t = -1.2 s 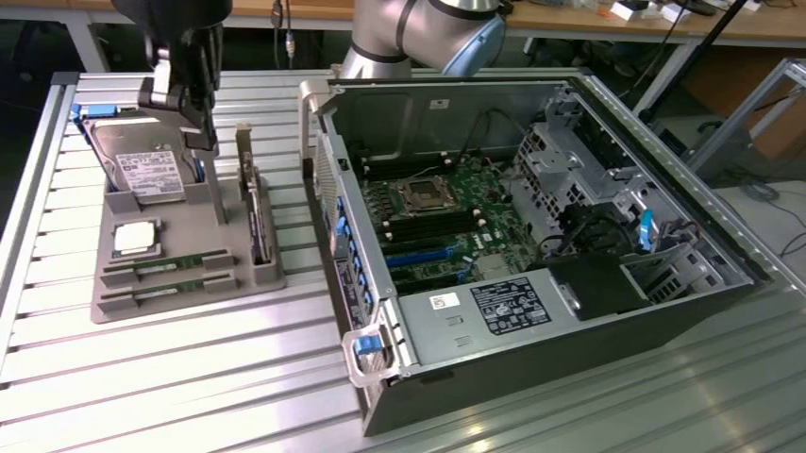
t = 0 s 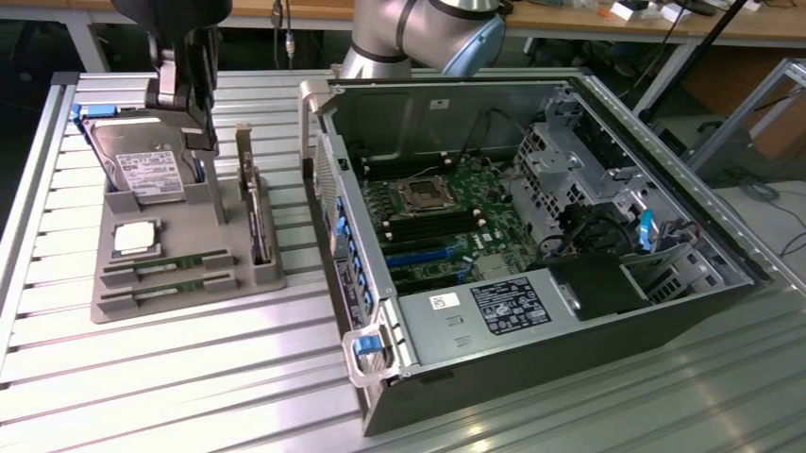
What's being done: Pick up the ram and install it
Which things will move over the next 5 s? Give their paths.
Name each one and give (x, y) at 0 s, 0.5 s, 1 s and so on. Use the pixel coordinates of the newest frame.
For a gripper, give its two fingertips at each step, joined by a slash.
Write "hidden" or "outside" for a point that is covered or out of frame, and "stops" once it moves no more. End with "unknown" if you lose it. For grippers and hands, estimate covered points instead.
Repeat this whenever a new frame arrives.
gripper: (203, 142)/(203, 143) (204, 138)/(201, 148) (204, 134)/(199, 154) (203, 138)/(198, 157) (203, 140)/(198, 160) (200, 142)/(200, 161) (196, 143)/(202, 162) (196, 144)/(200, 163) (198, 147)/(199, 166) (201, 149)/(199, 169) (196, 152)/(193, 172)

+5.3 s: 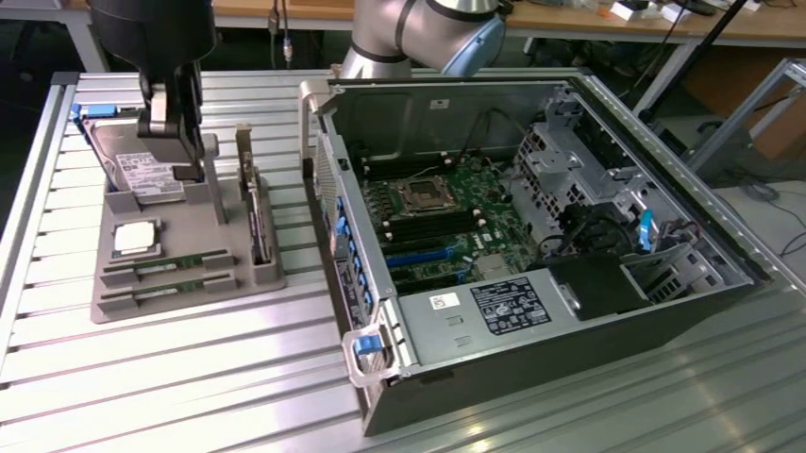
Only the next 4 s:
gripper: (192, 155)/(189, 174) (193, 158)/(190, 178) (194, 161)/(191, 181) (194, 164)/(192, 183) (195, 166)/(192, 186) (195, 168)/(193, 187) (196, 170)/(193, 190) stops

